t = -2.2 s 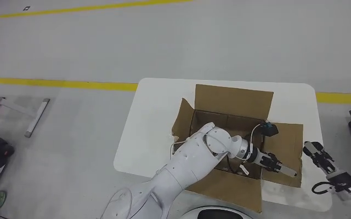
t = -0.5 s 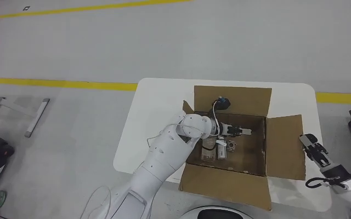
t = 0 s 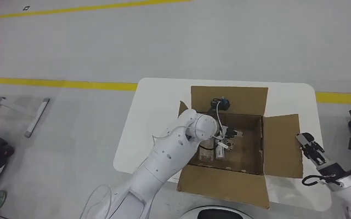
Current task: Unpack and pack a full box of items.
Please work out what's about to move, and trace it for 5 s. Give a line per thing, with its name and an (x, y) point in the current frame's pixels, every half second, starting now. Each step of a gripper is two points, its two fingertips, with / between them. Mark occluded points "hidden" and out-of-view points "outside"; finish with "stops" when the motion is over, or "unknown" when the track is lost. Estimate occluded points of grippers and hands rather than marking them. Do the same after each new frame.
cardboard box: (229, 143) (230, 144) (230, 144) (230, 144) (230, 144) (230, 144) (230, 144) (235, 141) (239, 140) (242, 140) (242, 140)
clear plastic bottle: (207, 146) (208, 146) (208, 146) hidden hidden hidden hidden hidden hidden (204, 111) (177, 110)
white spray bottle: (220, 146) (220, 147) (220, 147) (220, 147) (220, 147) (220, 147) (220, 147) hidden hidden (230, 142) (229, 142)
round metal flange: (228, 145) (230, 146) (230, 146) (229, 146) (229, 146) (229, 146) (229, 146) (233, 143) (237, 142) (240, 142) (240, 142)
left gripper: (242, 134)/(240, 136) (220, 140)/(214, 143) (217, 142)/(204, 143) (216, 144)/(202, 145) (216, 146)/(201, 146) (215, 146)/(201, 146) (214, 146)/(202, 146) (220, 142)/(209, 141) (220, 130)/(206, 128) (212, 119)/(196, 116) (186, 119)/(170, 118)
right gripper: (297, 135)/(298, 137) (298, 134)/(299, 137) (298, 135)/(300, 138) (298, 135)/(299, 138) (297, 135)/(299, 138) (297, 135)/(299, 138) (298, 135)/(299, 138) (303, 133)/(304, 136) (307, 130)/(310, 133) (312, 128)/(321, 130) (332, 141)/(340, 129)

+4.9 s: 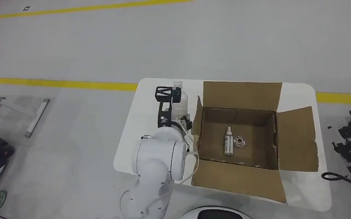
clear plastic bottle: (179, 106) (169, 129) (163, 143) hidden (171, 154) (168, 154) (165, 154) (168, 155) stops
left gripper: (188, 115)/(172, 114) (177, 134)/(162, 133) (174, 147)/(160, 145) (179, 152)/(166, 149) (178, 158)/(165, 154) (174, 159)/(161, 156) (171, 160)/(159, 157) (173, 162)/(160, 158) (177, 158)/(160, 153) (175, 149)/(163, 147) (175, 148)/(164, 146)
right gripper: (334, 144)/(342, 130) (324, 131)/(334, 125) (320, 123)/(328, 124) (323, 124)/(324, 125) (323, 124)/(324, 125) (323, 124)/(324, 125) (323, 124)/(324, 125) (323, 124)/(324, 125) (314, 125)/(316, 126) (275, 130)/(280, 128) (264, 127)/(269, 126)

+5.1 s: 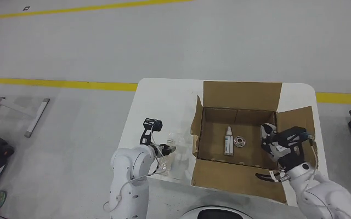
white spray bottle: (229, 142) (229, 142) (229, 142) (228, 142) (227, 142) (227, 142) (225, 137) (223, 132) (233, 124) (249, 121) (281, 144)
right gripper: (262, 126)/(267, 125) (233, 128)/(241, 125) (231, 128)/(240, 124) (228, 132)/(237, 130) (225, 137)/(235, 135) (222, 141)/(232, 141) (221, 137)/(230, 136) (220, 132)/(228, 131) (229, 123)/(239, 122) (245, 119)/(257, 118) (276, 143)/(287, 142)

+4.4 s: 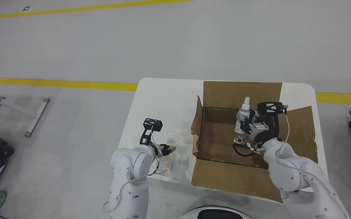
white spray bottle: (243, 116) (275, 140) (307, 163) (316, 178) (312, 179) (307, 180) (303, 180) hidden hidden hidden hidden
right gripper: (239, 114)/(251, 113) (270, 139)/(281, 137) (301, 163)/(312, 161) (312, 175)/(323, 173) (317, 164)/(330, 160) (322, 154)/(338, 147) (318, 144)/(335, 136) (278, 140)/(291, 132) (251, 138)/(262, 131) (243, 140)/(254, 134) (235, 142)/(246, 137)

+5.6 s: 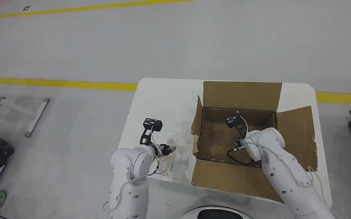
round metal flange: (240, 142) (240, 142) (240, 142) (240, 142) (249, 122) (289, 113) (335, 116) hidden hidden hidden hidden
right gripper: (235, 144)/(246, 137) (235, 144)/(245, 139) (235, 144)/(244, 139) (235, 144)/(244, 139) (244, 125)/(254, 119) (285, 117)/(295, 110) (328, 127)/(338, 120) (321, 146)/(331, 141) (313, 166)/(324, 162) (314, 173)/(324, 170) (326, 163)/(335, 158)

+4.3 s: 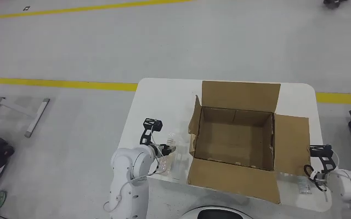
left gripper: (175, 148)/(164, 146) (175, 148)/(164, 146) (175, 148)/(164, 146) (175, 148)/(164, 146) (175, 148)/(164, 146) (175, 153)/(162, 150) (175, 158)/(160, 154) (175, 160)/(159, 156) (174, 160)/(160, 157) (173, 161)/(160, 158) (170, 160)/(159, 157)
right gripper: (309, 177)/(319, 175) (321, 167)/(331, 163) (333, 156)/(342, 151) (336, 141)/(345, 135) (303, 104)/(314, 102) (289, 106)/(298, 104) (275, 108)/(283, 106) (270, 108)/(277, 106) (270, 108)/(278, 105) stops

